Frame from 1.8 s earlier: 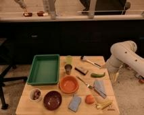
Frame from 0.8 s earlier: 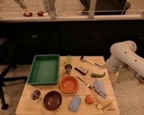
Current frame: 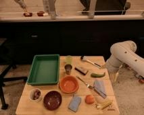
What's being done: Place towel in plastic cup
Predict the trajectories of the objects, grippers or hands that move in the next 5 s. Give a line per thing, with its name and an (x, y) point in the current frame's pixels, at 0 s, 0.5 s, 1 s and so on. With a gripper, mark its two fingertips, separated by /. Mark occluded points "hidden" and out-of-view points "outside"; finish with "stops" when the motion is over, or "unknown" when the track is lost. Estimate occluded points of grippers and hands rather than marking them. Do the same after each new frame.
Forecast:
robot's right gripper: (111, 83)/(99, 69) (111, 83)/(99, 69) (111, 83)/(99, 69) (113, 83)/(99, 70) (112, 83)/(97, 74) (108, 84)/(92, 79) (106, 84)/(91, 79) (107, 85)/(92, 79) (108, 86)/(93, 81) (108, 87)/(93, 82) (107, 88)/(92, 82)

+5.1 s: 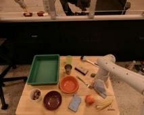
blue-gray towel: (100, 88) (100, 88) (100, 88) (100, 89) (102, 90) (101, 86) (100, 82) (95, 80) (90, 79) (88, 77) (86, 74)
robot's right gripper: (106, 88)/(92, 82) (106, 88)/(92, 81) (106, 89)/(92, 82) (104, 88)/(95, 83) (100, 85)/(99, 84) (100, 81)/(99, 80) (101, 76)/(100, 76) (98, 73)/(97, 73) (92, 72)/(91, 71) (91, 72)/(90, 71) (90, 71)/(90, 70)

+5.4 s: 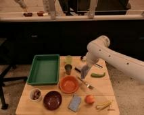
blue-gray towel: (85, 71) (81, 66) (77, 62) (76, 59) (76, 59) (75, 58) (73, 57) (72, 56) (71, 54) (70, 54) (70, 54)
robot's right gripper: (88, 66)/(87, 65) (83, 60)/(83, 60) (79, 57)/(78, 56) (79, 54)/(79, 54) (79, 54)/(79, 54) (77, 53)/(77, 52) (75, 52)/(75, 52) (74, 51)/(74, 51) (75, 50)/(74, 49) (74, 49)/(73, 48) (73, 50)/(72, 49)

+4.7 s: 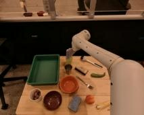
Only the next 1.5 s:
blue-gray towel: (70, 53) (69, 55) (69, 57) (69, 58)
robot's right gripper: (73, 49)/(73, 48) (72, 51)/(72, 50) (71, 53)/(71, 52) (70, 55)/(70, 55)

